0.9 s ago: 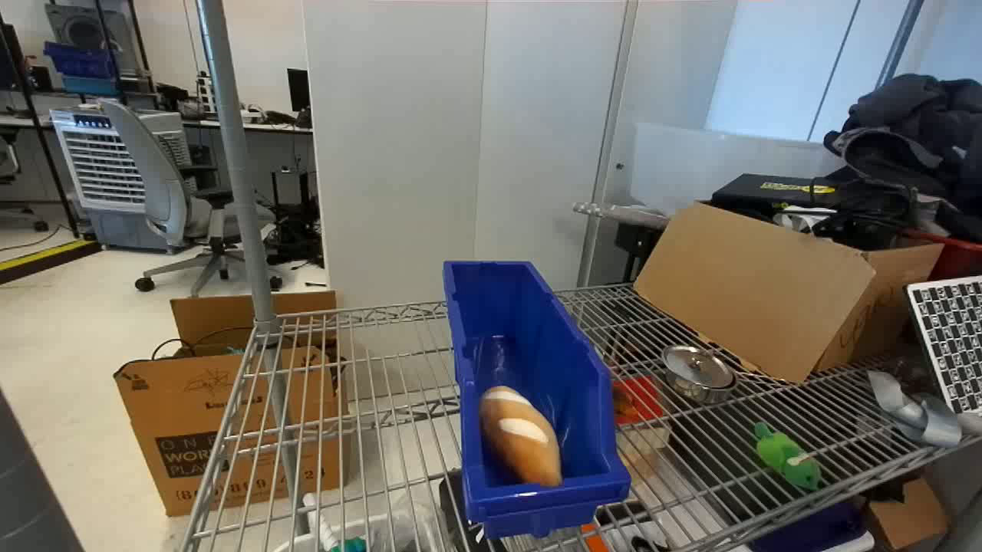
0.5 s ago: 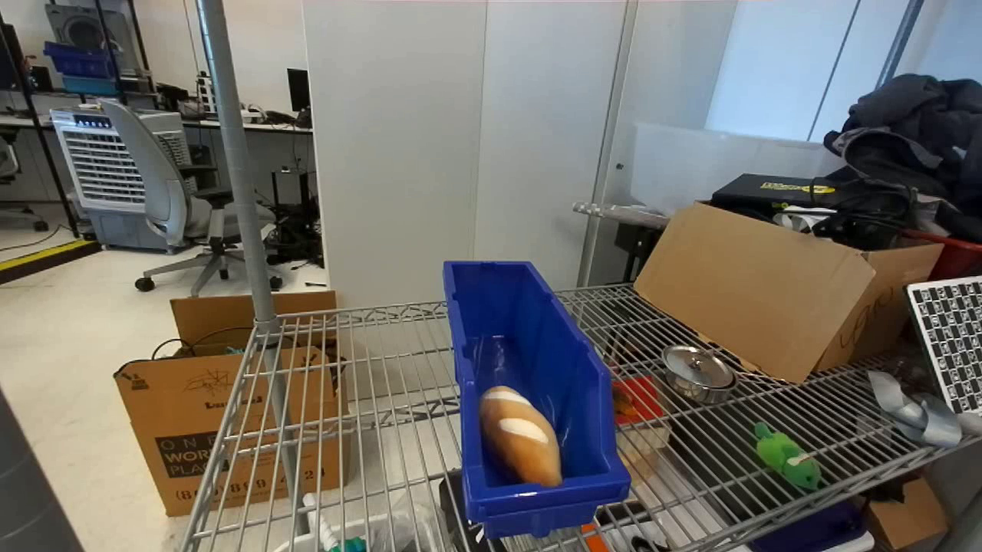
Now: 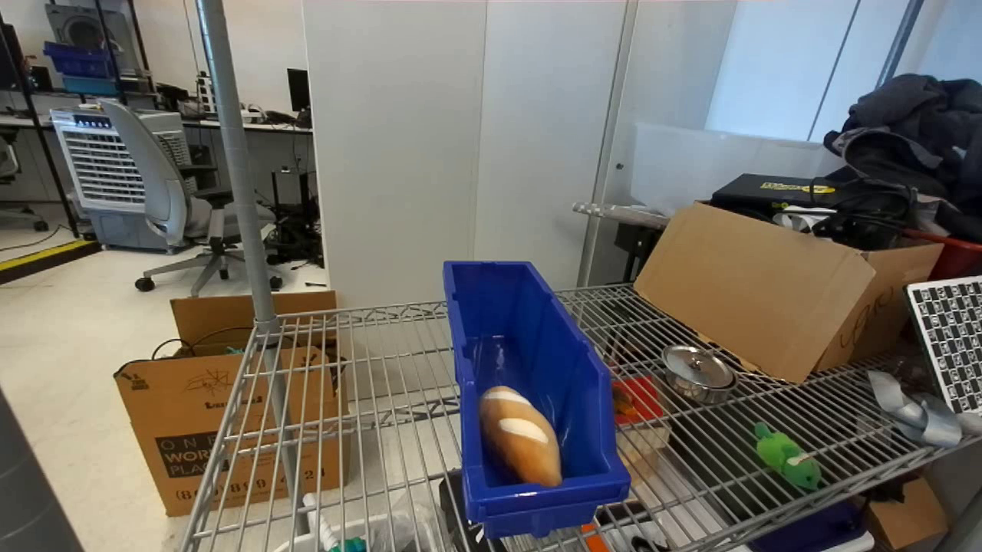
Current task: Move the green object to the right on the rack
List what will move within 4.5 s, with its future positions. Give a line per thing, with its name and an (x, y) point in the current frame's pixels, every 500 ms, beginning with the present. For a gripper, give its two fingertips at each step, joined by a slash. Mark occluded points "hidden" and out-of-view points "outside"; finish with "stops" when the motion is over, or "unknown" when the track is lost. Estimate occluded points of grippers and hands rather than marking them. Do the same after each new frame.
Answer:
green plush toy: (787, 457) (787, 457) (787, 457) (787, 456) (786, 447) (808, 415) (890, 413) (878, 420) (866, 426) (859, 429)
gripper: outside outside (867, 417)/(799, 420) (797, 442)/(746, 444) (767, 444)/(753, 444) (783, 405)/(779, 405) (877, 413)/(872, 412) (862, 434)/(857, 434) (844, 425)/(834, 425) (870, 424)/(819, 428)

